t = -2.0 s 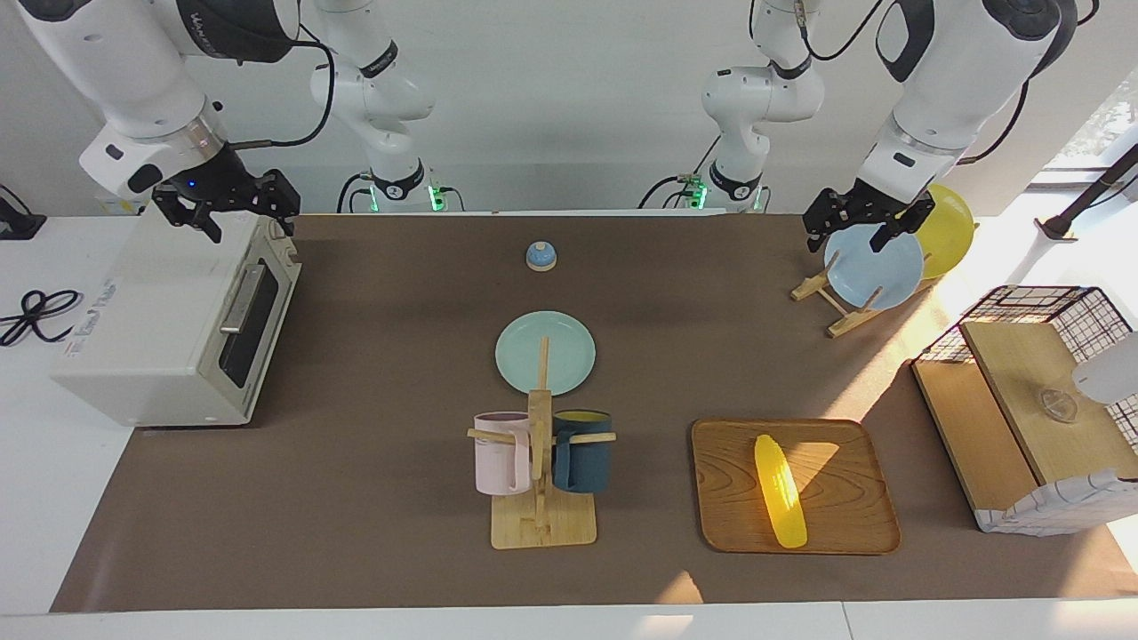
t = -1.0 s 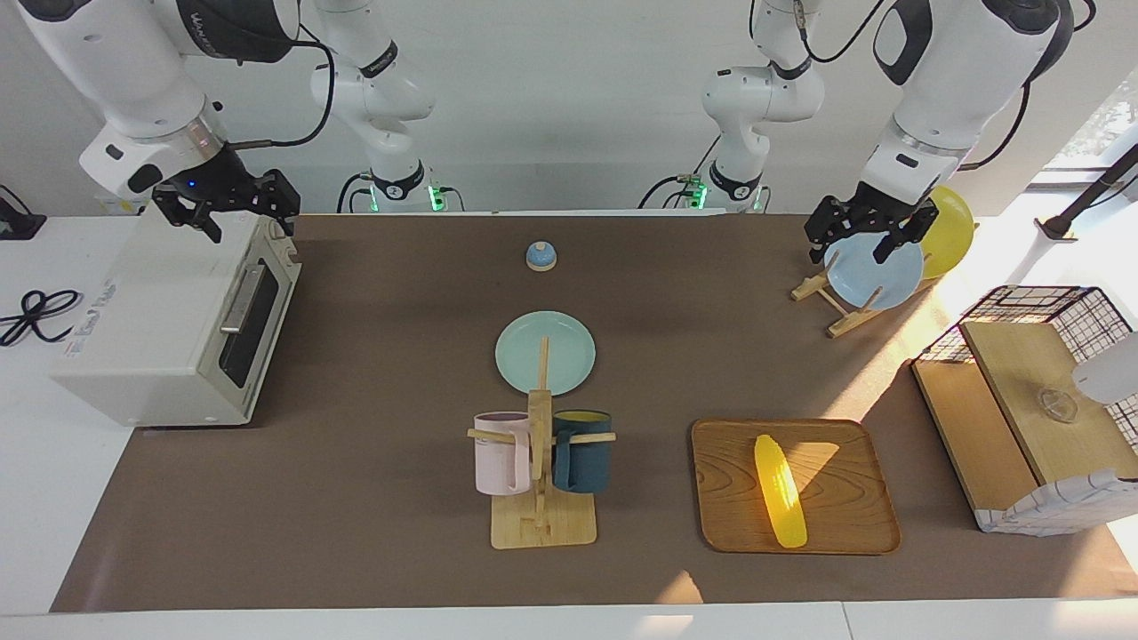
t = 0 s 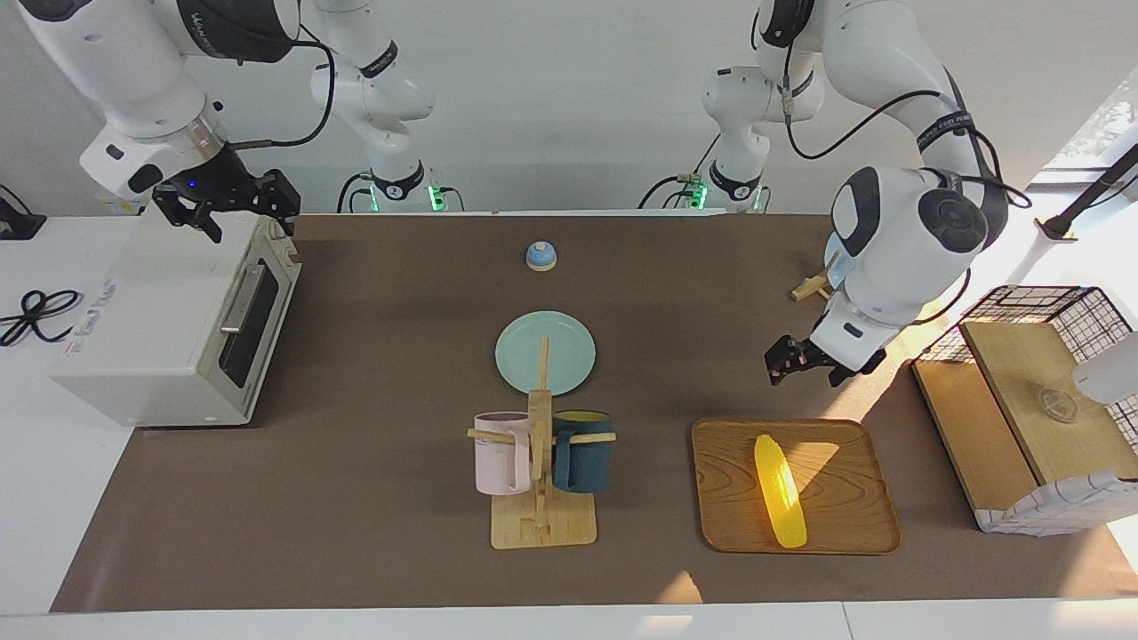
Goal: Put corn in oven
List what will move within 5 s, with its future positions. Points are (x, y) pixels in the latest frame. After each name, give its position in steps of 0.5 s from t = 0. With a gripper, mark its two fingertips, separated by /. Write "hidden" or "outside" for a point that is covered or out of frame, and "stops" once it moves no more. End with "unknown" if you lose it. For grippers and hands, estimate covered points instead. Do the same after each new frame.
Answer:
yellow corn cob: (779, 491) (779, 491) (779, 491) (779, 491) (779, 491) (782, 472) (774, 412) (660, 330) (595, 328) (548, 342) (544, 349)
robot's left gripper: (778, 380)/(833, 381) (747, 449)/(800, 451) (752, 478)/(805, 478) (749, 492)/(800, 493) (764, 496)/(795, 497) (770, 473)/(801, 473) (745, 382)/(776, 381) (643, 336)/(673, 335) (560, 327)/(588, 327) (526, 347)/(552, 348) (529, 353)/(555, 354)
robot's right gripper: (219, 236)/(287, 231) (219, 236)/(287, 231) (220, 236)/(287, 231) (220, 237)/(287, 231) (232, 246)/(289, 241) (252, 253)/(256, 253) (261, 292)/(261, 292) (243, 293)/(243, 293) (246, 293)/(246, 293) (260, 297)/(260, 297) (322, 318)/(323, 318)

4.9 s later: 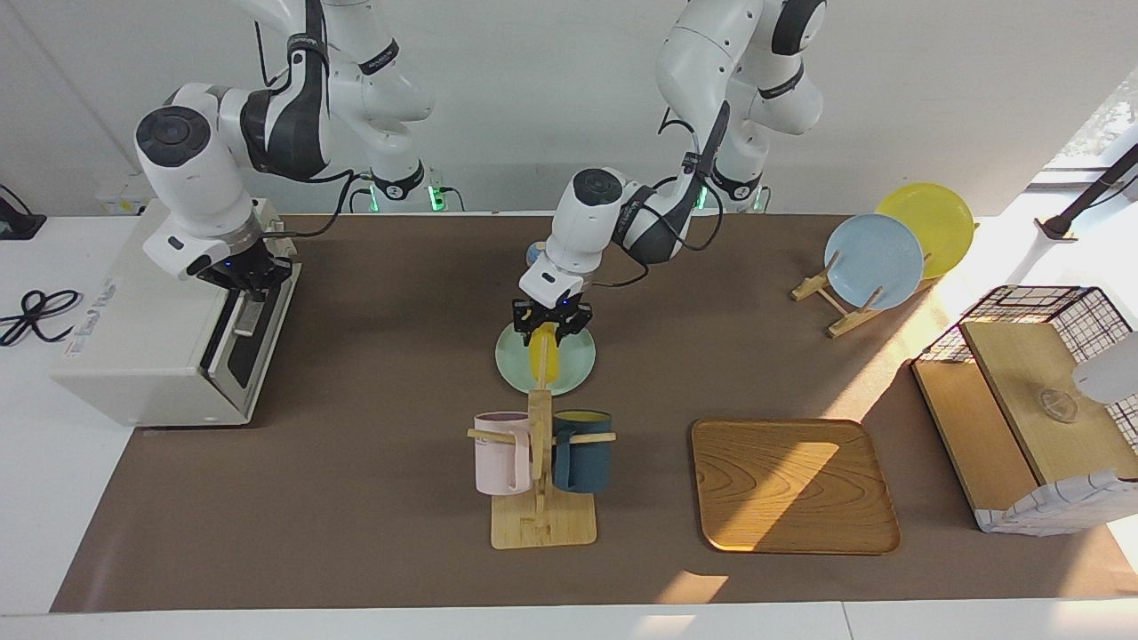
yellow corn cob: (544, 348) (546, 352) (546, 352) (546, 352) (546, 352) (546, 352) (538, 352) (499, 350) (411, 342) (300, 331) (236, 326)
pale green plate: (544, 354) (544, 354) (544, 354) (544, 354) (544, 354) (544, 354) (538, 354) (508, 352) (426, 344) (317, 333) (253, 328)
oven door with glass window: (258, 320) (294, 336) (307, 347) stops
robot's left gripper: (528, 352)/(554, 353) (523, 352)/(569, 353) (561, 354)/(609, 354) (673, 356)/(724, 354) (782, 334)/(837, 335) (827, 272)/(886, 272) (816, 263)/(876, 264) (816, 261)/(875, 262) (828, 254)/(887, 254) stops
robot's right gripper: (302, 309)/(303, 309) (350, 338)/(350, 338) (364, 356)/(364, 356) (430, 355)/(438, 354) (546, 340)/(572, 341) (578, 349)/(603, 350) (587, 352)/(590, 352) (550, 345)/(551, 345) (431, 335)/(432, 336) (335, 317)/(336, 317) (298, 324)/(299, 324)

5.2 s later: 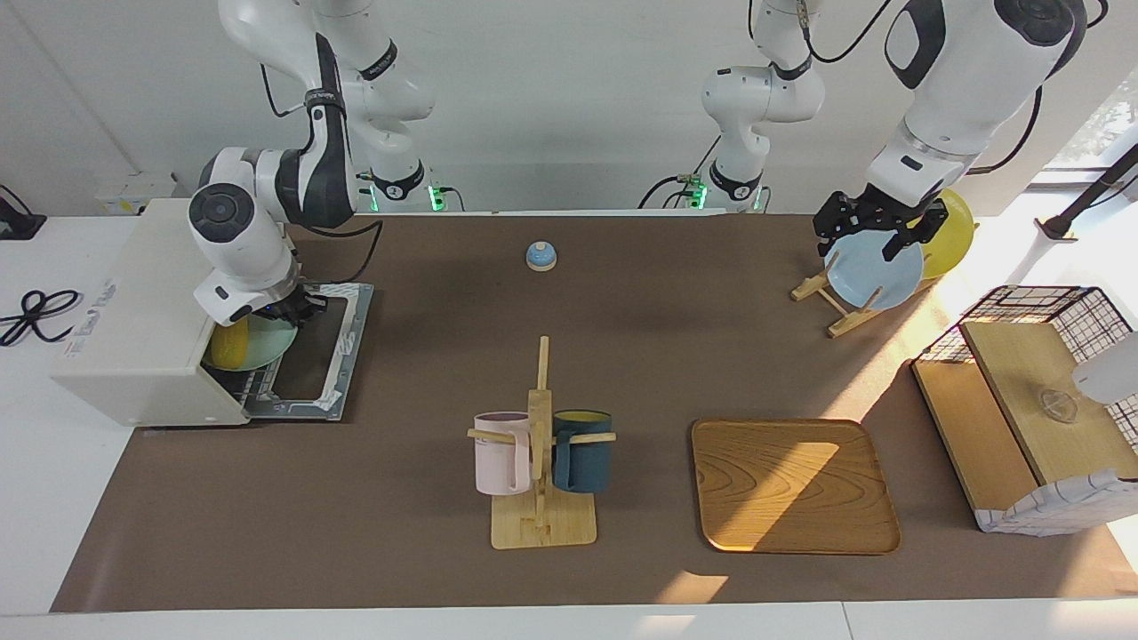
pale green plate: (247, 329) (249, 327) (249, 327) (249, 327) (249, 327) (249, 327) (245, 325) (230, 322) (220, 322) stops
oven door with glass window: (311, 348) (311, 348) (311, 348) (311, 348) (311, 348) (311, 348) (305, 344) (282, 329) (263, 322) stops
robot's right gripper: (295, 323)/(296, 323) (294, 325)/(302, 325) (305, 326)/(314, 326) (360, 342)/(361, 342) (364, 348)/(365, 348) (361, 351)/(362, 351) (356, 343)/(357, 343) (292, 309)/(293, 309) (249, 274)/(254, 274) (221, 238)/(279, 234) (230, 241)/(297, 235)

